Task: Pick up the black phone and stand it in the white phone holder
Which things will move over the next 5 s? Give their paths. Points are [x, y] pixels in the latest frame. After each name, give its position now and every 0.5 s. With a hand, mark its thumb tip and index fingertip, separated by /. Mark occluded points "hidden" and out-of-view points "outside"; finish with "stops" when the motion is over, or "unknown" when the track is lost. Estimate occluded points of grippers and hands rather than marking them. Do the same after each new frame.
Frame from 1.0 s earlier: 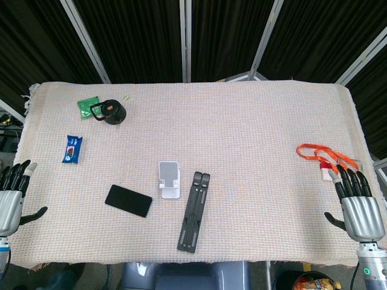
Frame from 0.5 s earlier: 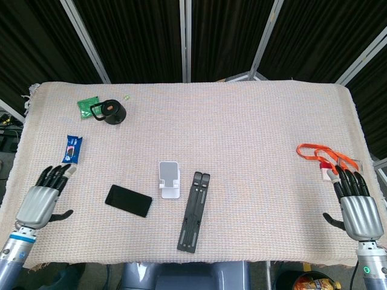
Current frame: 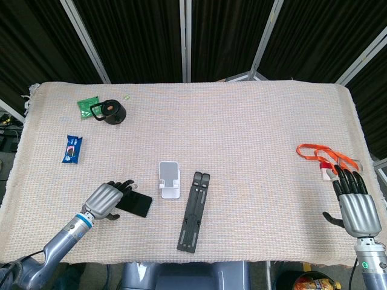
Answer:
black phone: [129, 201] [127, 205] [128, 194] [134, 171] [144, 159] [158, 163] [167, 166] stops
left hand: [119, 216]/[137, 186] [120, 215]/[134, 196] [121, 204]/[131, 191] [126, 179]/[138, 172] [137, 168]/[152, 166] [151, 171]/[168, 173] [157, 174]/[178, 178] [156, 175]/[177, 179] [155, 175]/[189, 171] [144, 160]/[174, 147] [130, 146]/[146, 109]
right hand: [323, 213]/[328, 170] [325, 213]/[330, 170] [326, 213]/[331, 170] [329, 212]/[335, 169] [334, 211]/[342, 167] [340, 210]/[351, 167] [345, 209]/[356, 166] [346, 209]/[357, 166] [345, 210]/[356, 166] [343, 210]/[354, 167] [341, 210]/[352, 167]

